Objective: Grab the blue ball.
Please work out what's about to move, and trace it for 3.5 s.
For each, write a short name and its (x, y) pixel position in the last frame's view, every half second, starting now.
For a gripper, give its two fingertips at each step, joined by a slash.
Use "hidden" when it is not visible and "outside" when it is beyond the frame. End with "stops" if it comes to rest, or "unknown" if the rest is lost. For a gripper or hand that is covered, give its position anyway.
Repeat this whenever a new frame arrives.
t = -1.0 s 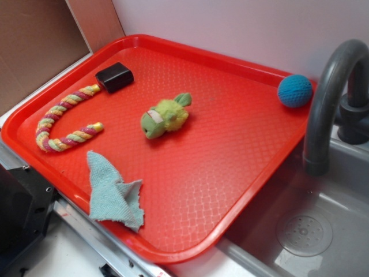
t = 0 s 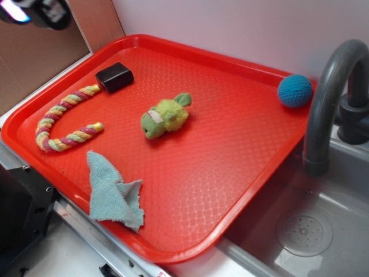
blue knitted ball: (295, 91) (295, 91) (295, 91) (296, 92) (298, 92) (298, 97) (296, 98) (254, 77)
robot's right gripper: (38, 17)/(69, 17) (135, 52)/(162, 47) (199, 56)/(230, 56) (247, 63)/(278, 68) (272, 81)/(302, 88) (294, 90)/(317, 96) (298, 90)/(311, 94) (255, 74)/(269, 79)

